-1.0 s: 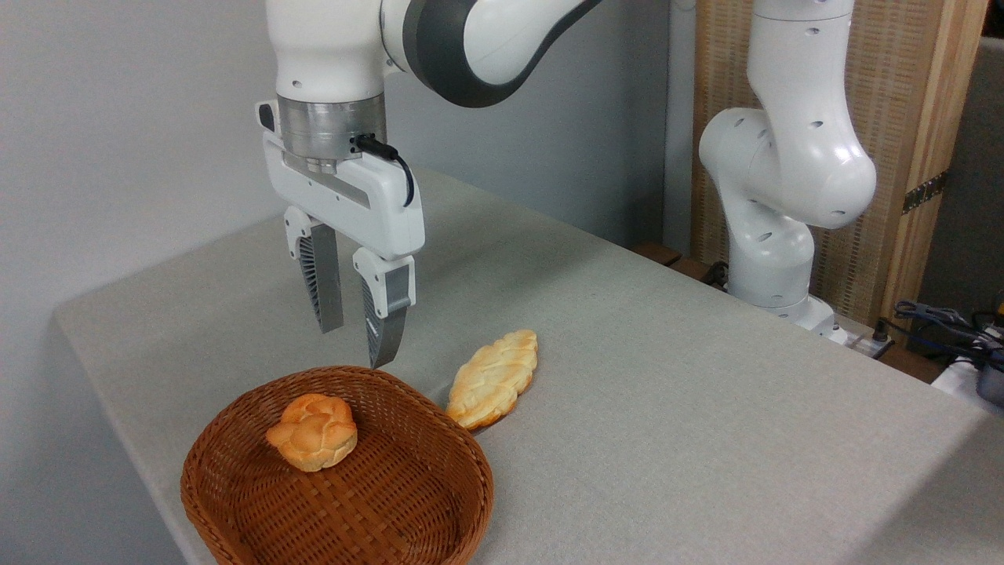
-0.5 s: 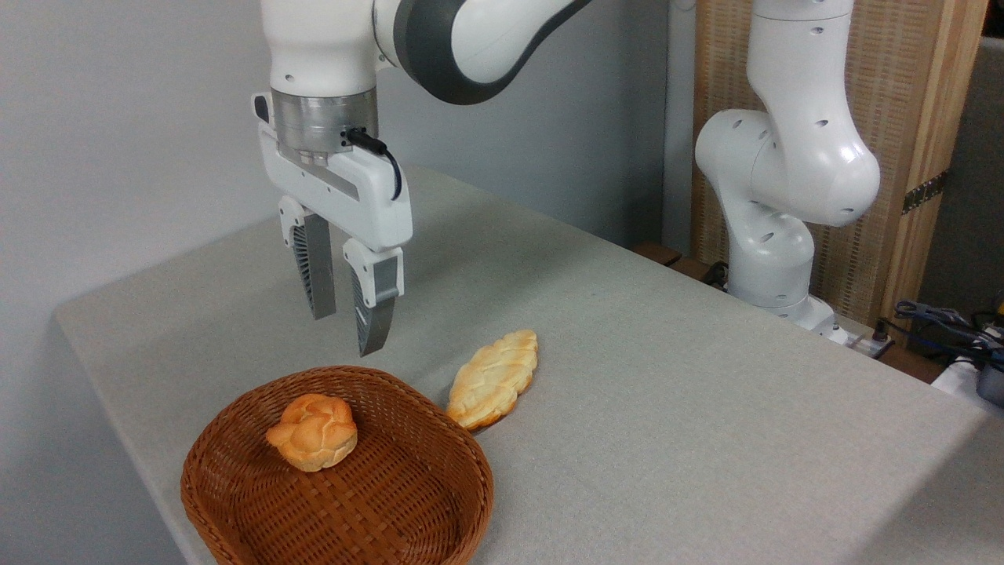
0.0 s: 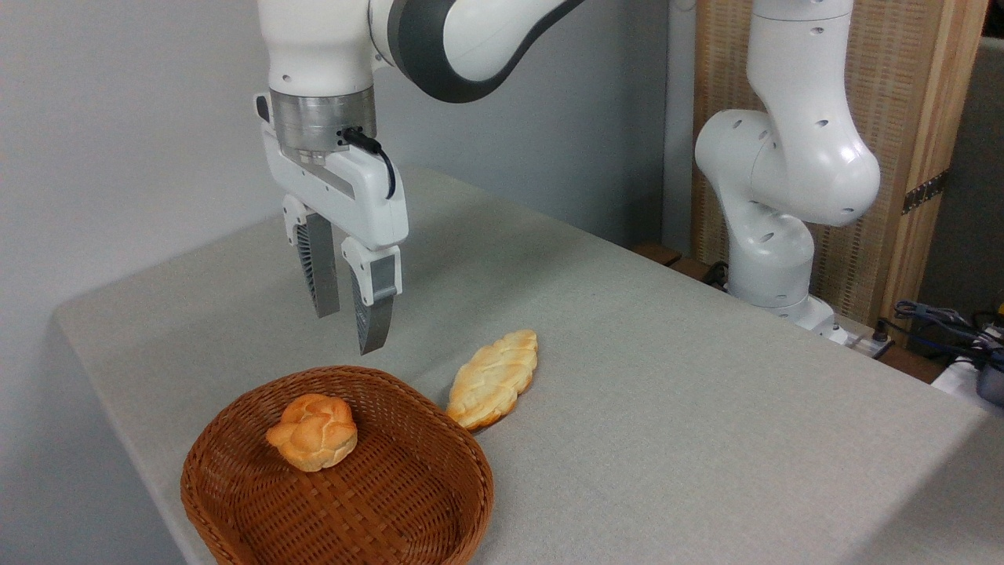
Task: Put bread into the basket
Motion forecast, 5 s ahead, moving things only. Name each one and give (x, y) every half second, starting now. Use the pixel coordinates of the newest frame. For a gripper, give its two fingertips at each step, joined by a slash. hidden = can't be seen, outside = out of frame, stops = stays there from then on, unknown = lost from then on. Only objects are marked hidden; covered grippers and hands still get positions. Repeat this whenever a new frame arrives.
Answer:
long pale braided bread: (493, 380) (493, 380) (493, 380) (493, 380) (493, 379) (494, 378) (492, 377) (480, 360) (423, 324) (363, 361) (329, 396)
robot gripper: (326, 314)/(370, 350) (372, 318)/(418, 351) (417, 321)/(466, 352) (456, 335)/(508, 364) (466, 365)/(516, 392) (462, 376)/(509, 403) (466, 373)/(504, 397) (457, 352)/(489, 373) (404, 314)/(426, 332) (346, 345)/(368, 368) (313, 371)/(342, 405)

